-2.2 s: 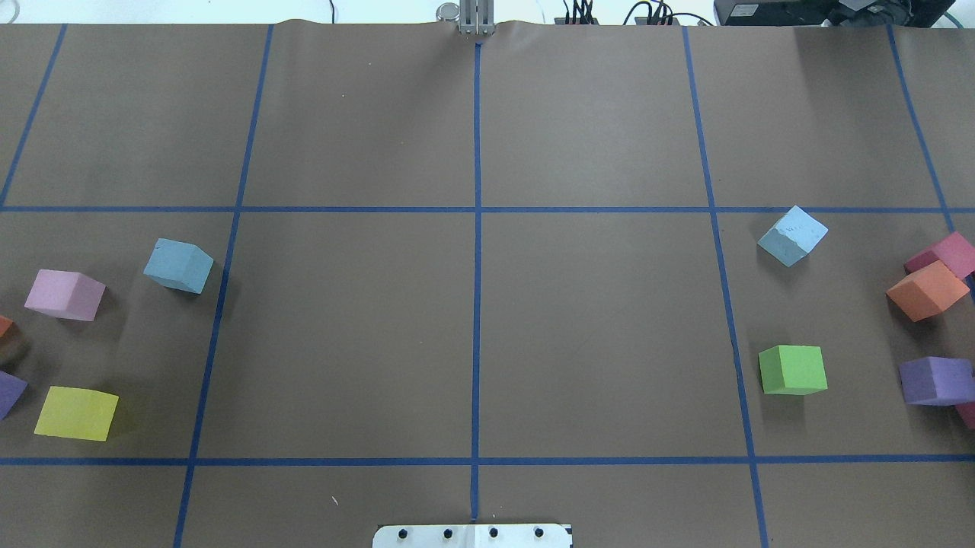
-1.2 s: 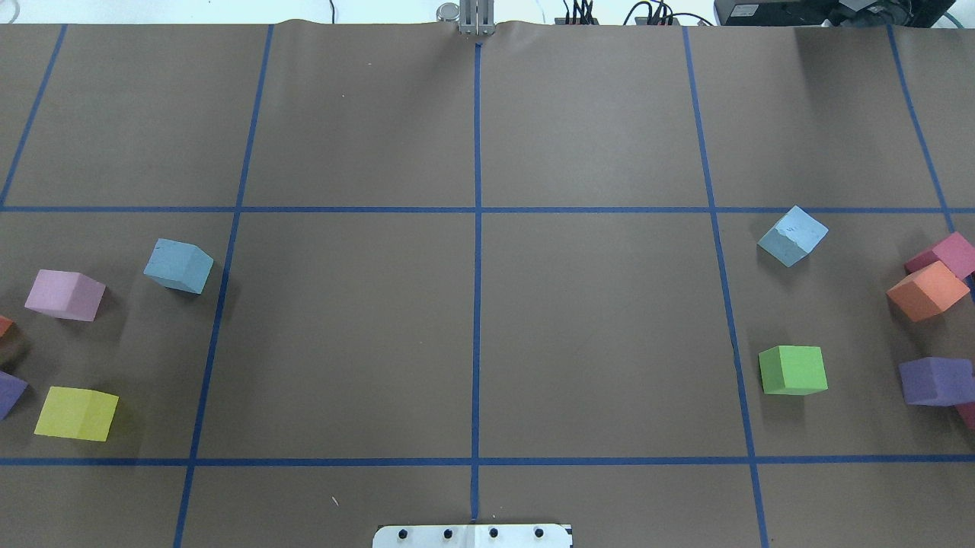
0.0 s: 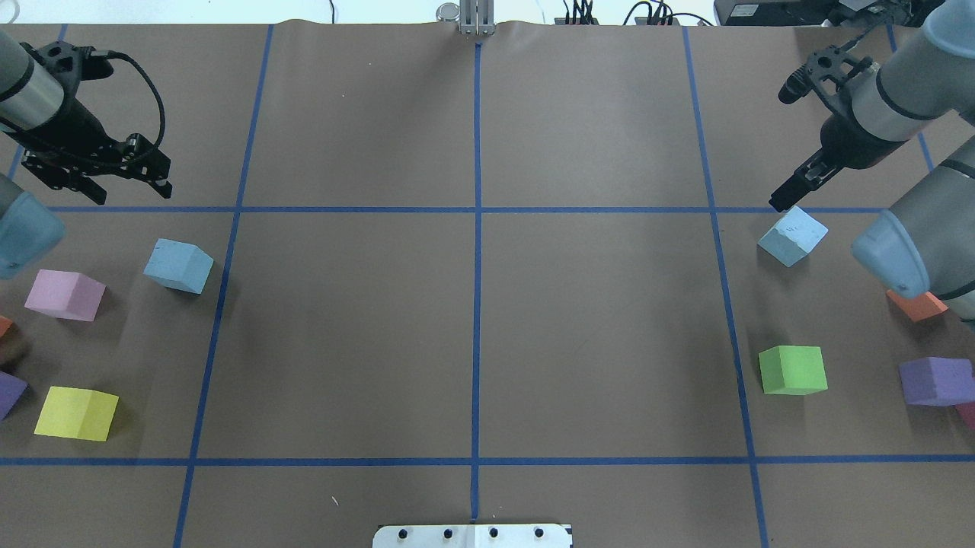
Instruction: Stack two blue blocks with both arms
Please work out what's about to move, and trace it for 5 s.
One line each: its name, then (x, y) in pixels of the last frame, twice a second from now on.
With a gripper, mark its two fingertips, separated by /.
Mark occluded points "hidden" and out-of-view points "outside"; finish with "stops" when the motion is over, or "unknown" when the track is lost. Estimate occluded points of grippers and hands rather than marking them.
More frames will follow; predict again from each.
light blue block: (180, 266) (180, 266) (180, 266) (180, 266) (180, 266) (180, 266) (180, 267) (181, 268) (185, 268) (190, 267) (211, 252)
light blue block: (792, 236) (792, 236) (792, 236) (792, 236) (792, 236) (792, 236) (791, 236) (791, 236) (785, 238) (778, 238) (716, 233)
robot's left gripper: (106, 199)/(167, 194) (135, 212)/(191, 210) (150, 219)/(204, 220) (156, 222)/(209, 225) (144, 235)/(196, 239) (155, 248)/(207, 252) (157, 253)/(210, 257) (159, 253)/(210, 257) (170, 256)/(204, 259) (176, 254)/(206, 256) (189, 243)/(221, 242)
robot's right gripper: (775, 206)/(817, 172) (766, 213)/(803, 179) (772, 219)/(808, 185) (779, 231)/(813, 197) (775, 237)/(809, 204) (774, 238)/(808, 205) (772, 241)/(804, 207) (770, 247)/(802, 214) (765, 254)/(792, 225) (758, 246)/(777, 225) (700, 225)/(725, 208)

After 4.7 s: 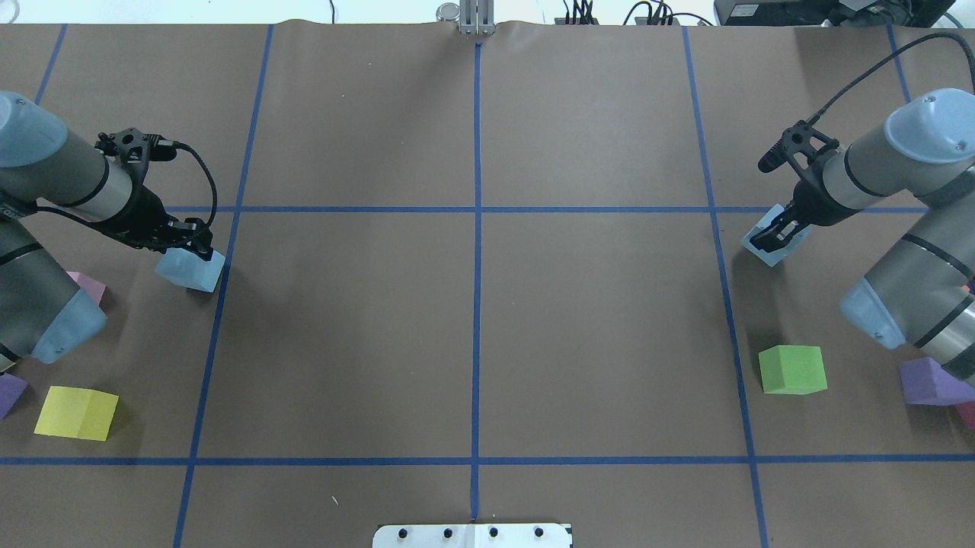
light blue block: (192, 266) (227, 240) (262, 220) (285, 210) (301, 204) (328, 207) (373, 222) (419, 237) (449, 250) (458, 261) (463, 267)
light blue block: (775, 236) (665, 230) (555, 248) (486, 259) (468, 272) (466, 280) stops
robot's left gripper: (179, 250)/(209, 252) (209, 230)/(242, 226) (244, 212)/(277, 202) (265, 204)/(298, 190) (284, 197)/(317, 181) (304, 197)/(337, 181) (354, 209)/(387, 196) (404, 227)/(438, 218) (434, 245)/(468, 238) (441, 257)/(475, 251) (444, 259)/(481, 253)
robot's right gripper: (747, 237)/(767, 217) (644, 228)/(673, 216) (530, 241)/(567, 239) (460, 247)/(498, 250) (448, 268)/(486, 270) (450, 273)/(497, 273) (462, 226)/(520, 228) (517, 191)/(574, 191) (546, 182)/(603, 181) (551, 184)/(608, 182) (554, 185)/(611, 184)

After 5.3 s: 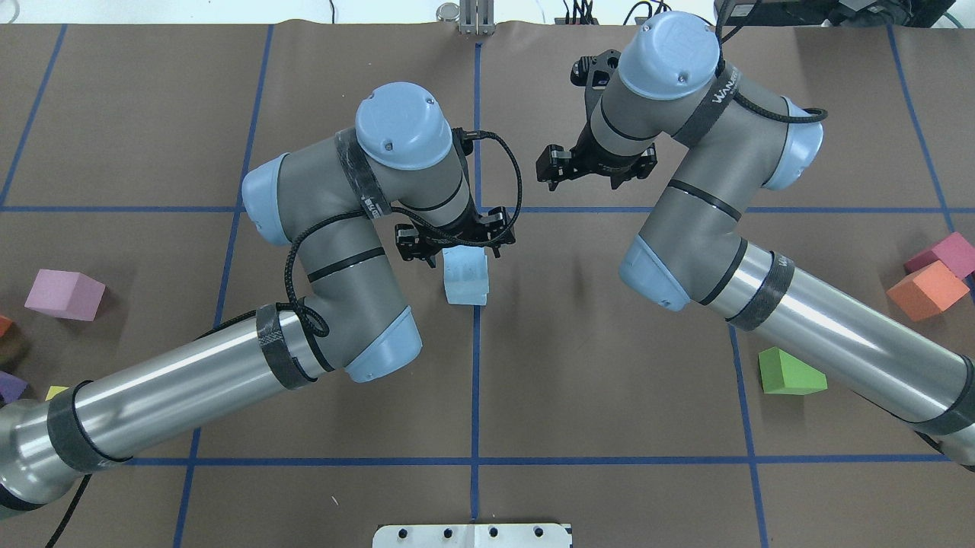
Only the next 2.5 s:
robot's left gripper: (436, 259)/(490, 251) (430, 250)/(490, 241) (315, 200)/(376, 195) (99, 160)/(157, 169) outside outside
robot's right gripper: (554, 185)/(610, 184) (577, 172)/(634, 171) (718, 128)/(777, 131) (926, 129)/outside outside outside

